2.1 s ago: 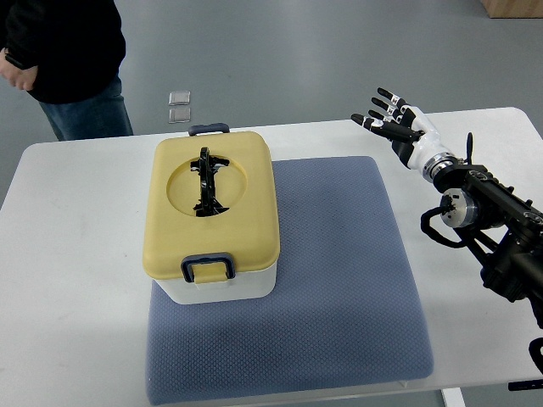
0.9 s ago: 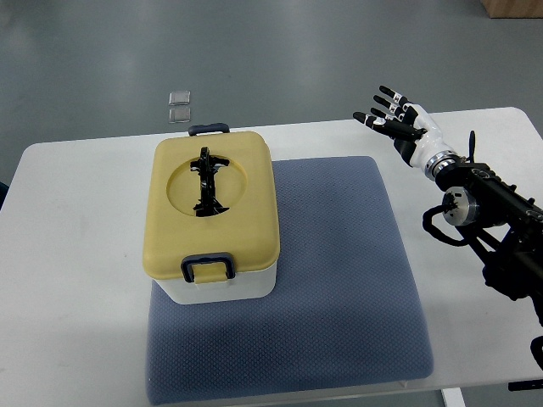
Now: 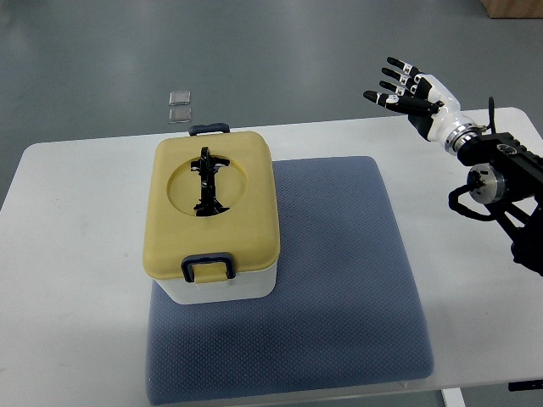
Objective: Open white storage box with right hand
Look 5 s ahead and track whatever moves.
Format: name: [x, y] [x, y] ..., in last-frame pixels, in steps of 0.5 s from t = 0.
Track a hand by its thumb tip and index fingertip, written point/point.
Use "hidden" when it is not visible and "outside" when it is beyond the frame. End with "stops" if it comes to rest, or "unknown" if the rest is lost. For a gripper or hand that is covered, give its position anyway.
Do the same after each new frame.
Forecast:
white and black robot hand: [365, 94]/[389, 59] [327, 81]/[335, 19] [246, 78]/[213, 3] [202, 135]/[128, 69] [188, 172]/[102, 127] [216, 181]/[126, 165] [236, 181]/[150, 177] [234, 183]/[166, 185] [228, 181]/[180, 189] [222, 179]/[189, 190] [216, 177]/[199, 190]

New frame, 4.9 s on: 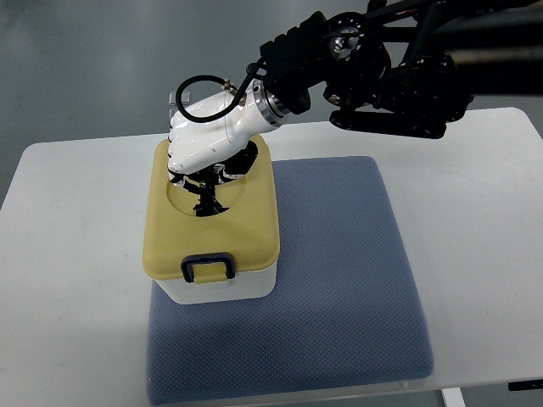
yellow lid with black handle: [211, 203] [208, 192] [207, 154] [255, 109] [320, 110] [346, 145] [340, 181] [335, 218] [333, 225] stops
white and black robot hand: [217, 178]/[199, 191] [212, 164]/[193, 177] [218, 120]/[194, 132] [273, 71]/[245, 79] [341, 73]/[314, 79] [367, 114]/[336, 118] [362, 157]/[320, 160] [356, 200]/[303, 201] [343, 151]/[281, 125] [352, 91]/[318, 56] [376, 39]/[398, 12]

